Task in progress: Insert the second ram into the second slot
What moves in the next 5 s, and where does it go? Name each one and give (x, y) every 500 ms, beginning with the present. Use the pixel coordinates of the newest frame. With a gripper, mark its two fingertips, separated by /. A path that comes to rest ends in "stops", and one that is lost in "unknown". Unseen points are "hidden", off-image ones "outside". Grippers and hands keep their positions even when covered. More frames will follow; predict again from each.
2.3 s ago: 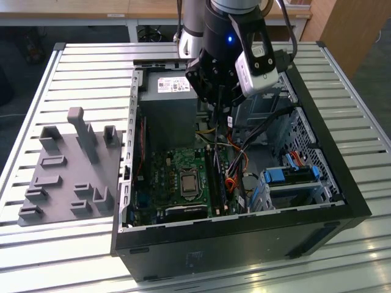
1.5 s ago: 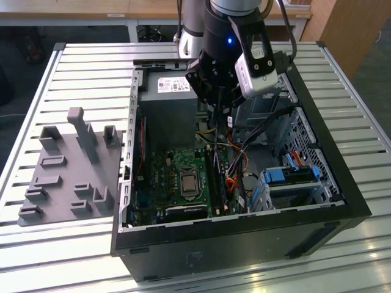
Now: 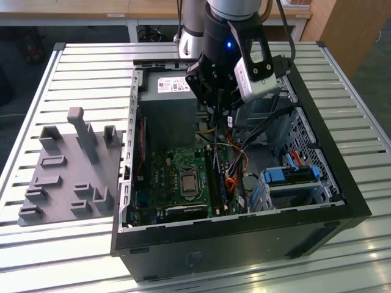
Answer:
RAM stick: (216, 137) (216, 138) (216, 139) (217, 139) (217, 140) (217, 141) (217, 142) (217, 143) stops
robot gripper: (214, 131)/(219, 131) (214, 131)/(219, 131) (214, 132)/(219, 132) (214, 132)/(219, 132) (214, 134)/(219, 134) (214, 134)/(219, 134) (214, 135)/(219, 135) (214, 136)/(219, 136) stops

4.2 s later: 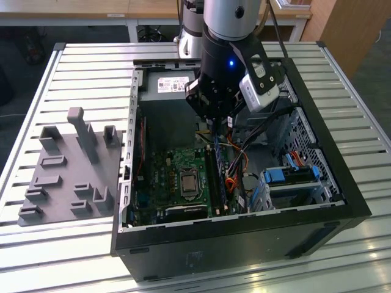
RAM stick: (216, 145) (216, 145) (216, 146) (216, 147) (216, 147) (216, 148) (216, 149) (216, 150) (216, 151) stops
robot gripper: (214, 138)/(218, 138) (214, 139)/(218, 139) (213, 139)/(218, 139) (213, 140)/(218, 140) (213, 140)/(218, 140) (213, 141)/(218, 141) (213, 142)/(218, 142) (213, 143)/(218, 143) (213, 145)/(218, 145) stops

